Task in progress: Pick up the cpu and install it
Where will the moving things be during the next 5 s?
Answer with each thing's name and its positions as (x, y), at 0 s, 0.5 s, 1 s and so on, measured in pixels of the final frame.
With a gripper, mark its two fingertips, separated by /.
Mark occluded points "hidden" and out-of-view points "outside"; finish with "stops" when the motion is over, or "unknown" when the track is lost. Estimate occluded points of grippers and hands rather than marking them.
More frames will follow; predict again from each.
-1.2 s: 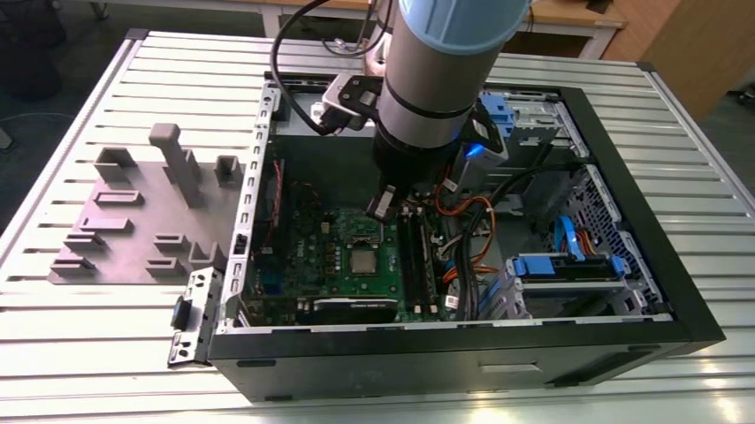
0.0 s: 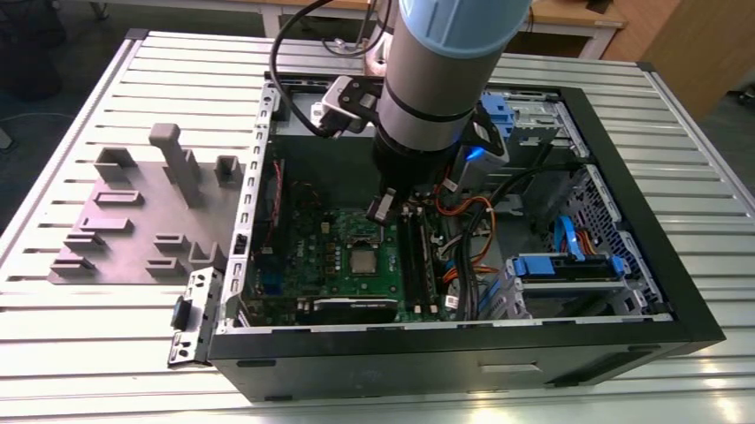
metal CPU socket load plate: (365, 230) (365, 230) (365, 231) (365, 231) (365, 232) (365, 233) (365, 234) (364, 249) (363, 263) stops

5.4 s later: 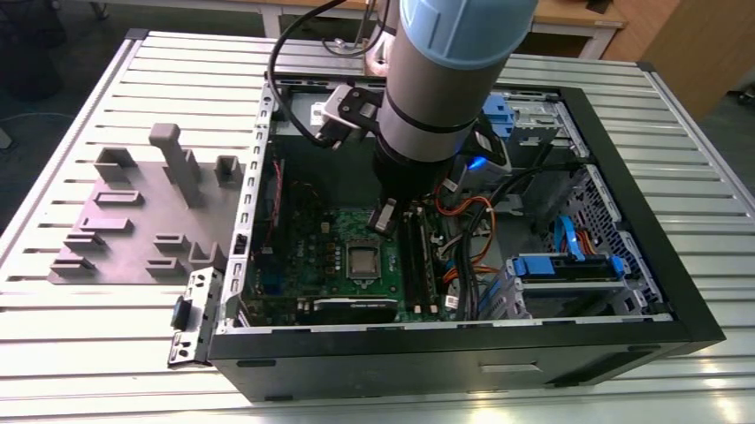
gripper: (394, 223)/(394, 224) (391, 224)/(391, 225) (387, 228)/(386, 228) (384, 234)/(384, 234) (382, 234)/(382, 235) (382, 234)/(382, 235) (382, 234)/(382, 235) (385, 234)/(385, 234) (390, 233)/(390, 234) (390, 231)/(390, 231) (390, 227)/(390, 227)

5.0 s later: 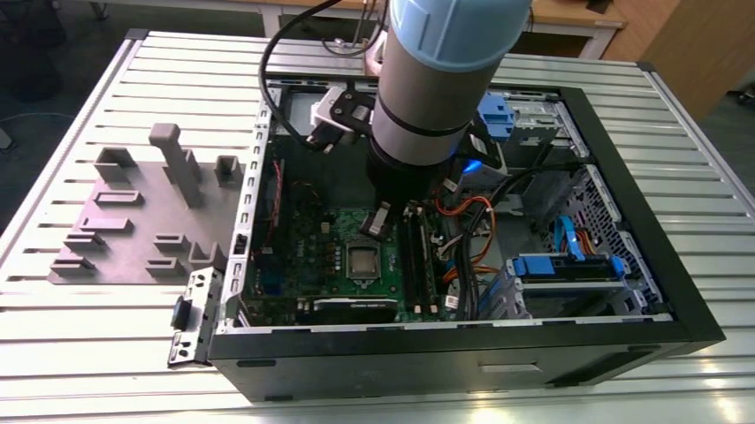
gripper: (390, 227)/(390, 227) (390, 222)/(389, 222) (390, 219)/(390, 219) (393, 217)/(393, 217) (395, 213)/(394, 214) (395, 210)/(395, 211) (396, 208)/(396, 208) (397, 205)/(397, 206) stops

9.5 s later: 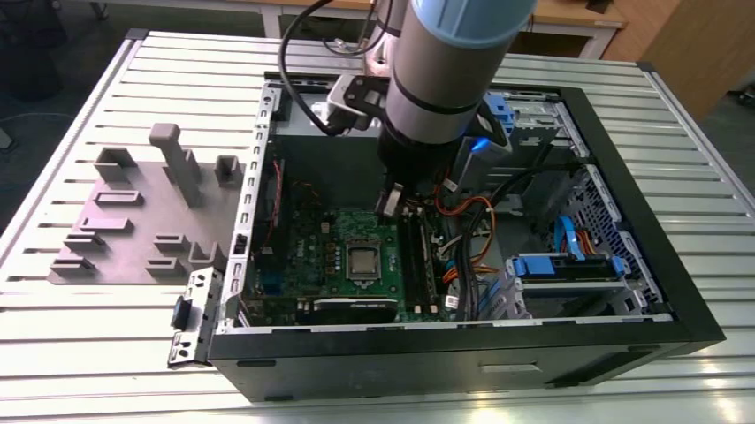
gripper: (397, 211)/(397, 211) (397, 214)/(397, 215) (397, 218)/(397, 218) (398, 221)/(398, 221) (398, 224)/(398, 224) (398, 226)/(398, 227) stops

